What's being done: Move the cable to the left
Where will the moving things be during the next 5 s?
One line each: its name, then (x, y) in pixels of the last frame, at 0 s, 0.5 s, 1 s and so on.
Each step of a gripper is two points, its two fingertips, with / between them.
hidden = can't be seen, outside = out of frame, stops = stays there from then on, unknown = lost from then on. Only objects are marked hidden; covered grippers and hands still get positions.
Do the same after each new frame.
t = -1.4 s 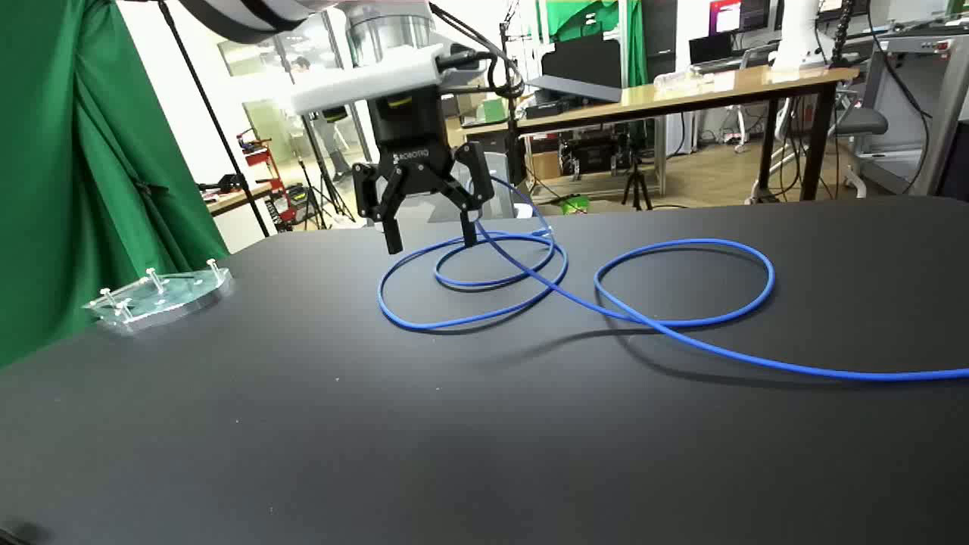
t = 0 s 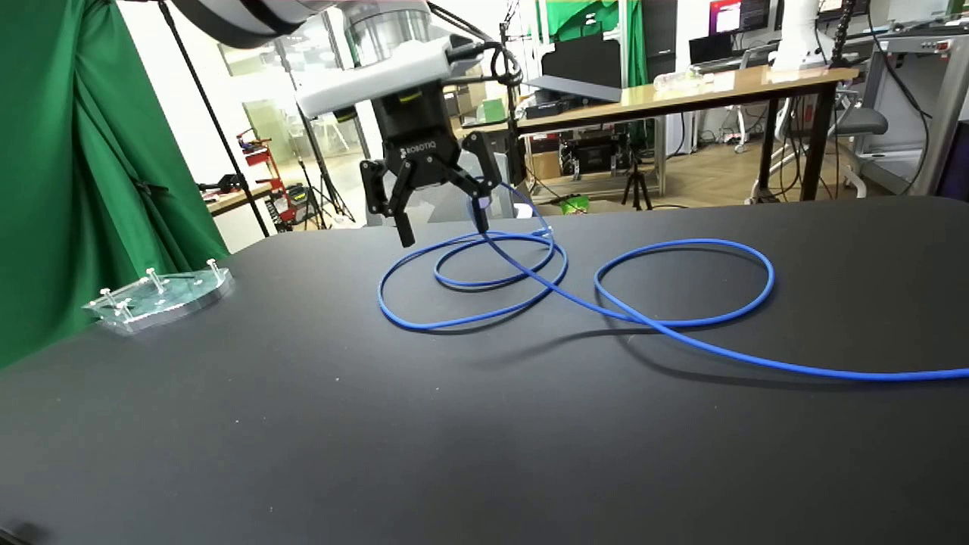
blue cable: (600, 285) (600, 285) (600, 285) (600, 285) (605, 287) (607, 289) (609, 290) (610, 290) (610, 289) (592, 276) (563, 268)
gripper: (482, 231)/(413, 245) (471, 177)/(413, 207) (451, 177)/(398, 206) (464, 208)/(411, 233) (468, 235)/(415, 255) (468, 252)/(415, 270) (470, 267)/(420, 284) (463, 276)/(441, 283) (460, 277)/(456, 278) (416, 230)/(413, 231) (329, 195)/(325, 196)

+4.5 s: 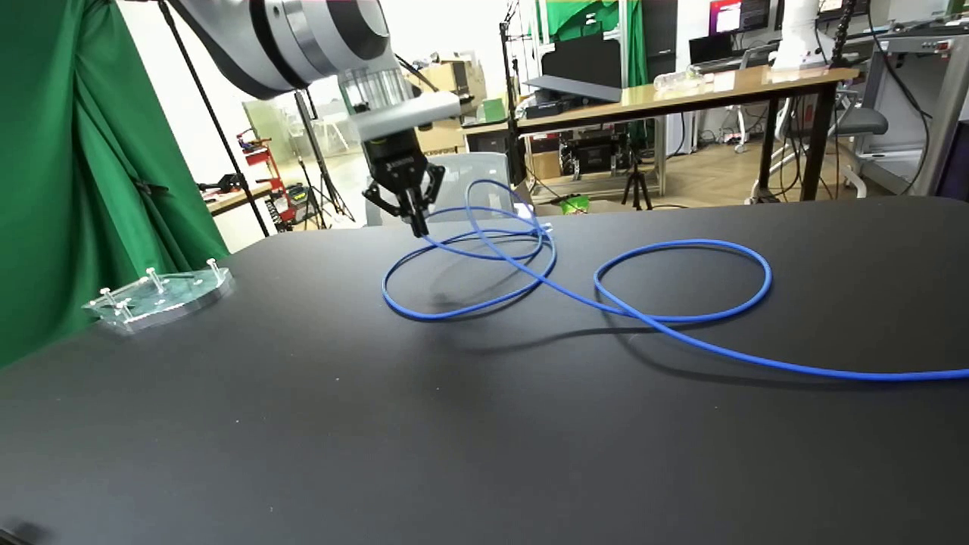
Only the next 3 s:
blue cable: (594, 277) (565, 269) (544, 272) (532, 287) (535, 289) (538, 291) (542, 292)
gripper: (422, 234)/(419, 235) (334, 195)/(331, 196) (284, 215)/(280, 216) (258, 267)/(253, 268) (256, 288)/(251, 290) (289, 292)/(273, 300) (317, 251)/(271, 271)

